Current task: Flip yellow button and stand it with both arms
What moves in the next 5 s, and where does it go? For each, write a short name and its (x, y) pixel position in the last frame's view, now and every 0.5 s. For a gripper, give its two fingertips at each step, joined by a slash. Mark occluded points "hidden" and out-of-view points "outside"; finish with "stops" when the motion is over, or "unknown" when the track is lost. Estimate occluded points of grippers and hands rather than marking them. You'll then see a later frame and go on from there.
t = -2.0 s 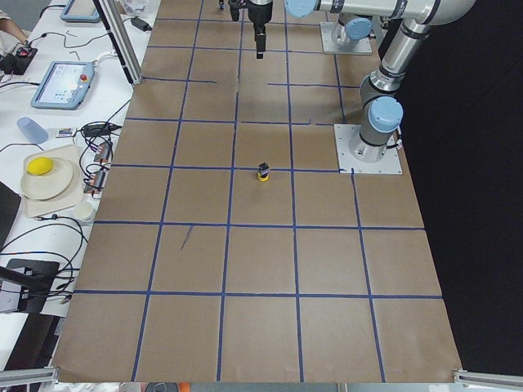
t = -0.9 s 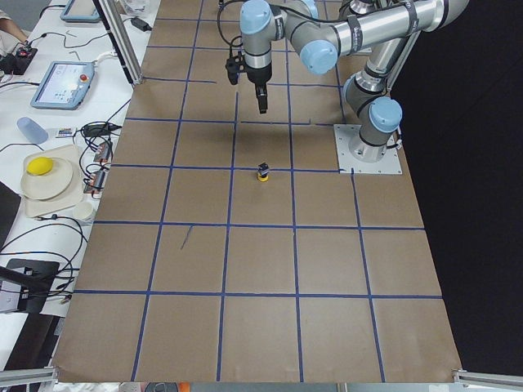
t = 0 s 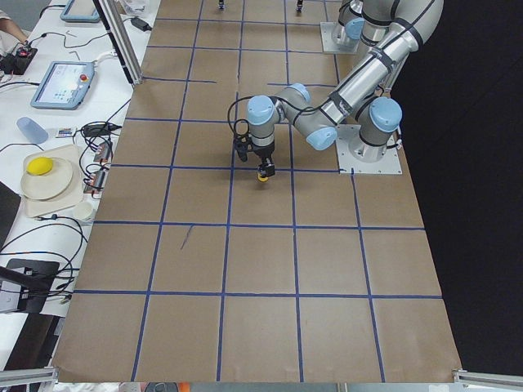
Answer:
yellow push button with black body: (263, 172) (263, 172) (260, 164) (256, 147) hidden hidden hidden hidden hidden hidden hidden
robot gripper: (269, 176)/(261, 167) (266, 173)/(261, 168) (263, 165)/(260, 161) (260, 149)/(256, 145) outside outside outside outside outside outside outside

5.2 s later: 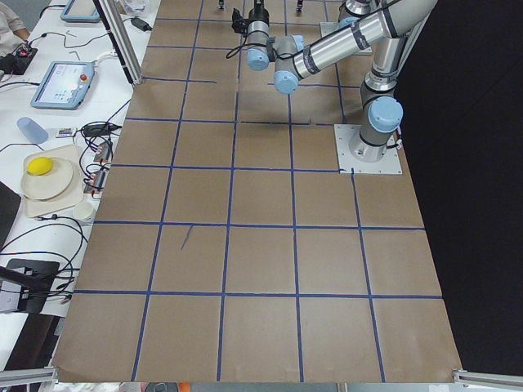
robot gripper: outside outside outside outside (250, 32)/(249, 26) (252, 45)/(254, 39) (255, 60)/(258, 53) (258, 59)/(261, 53) stops

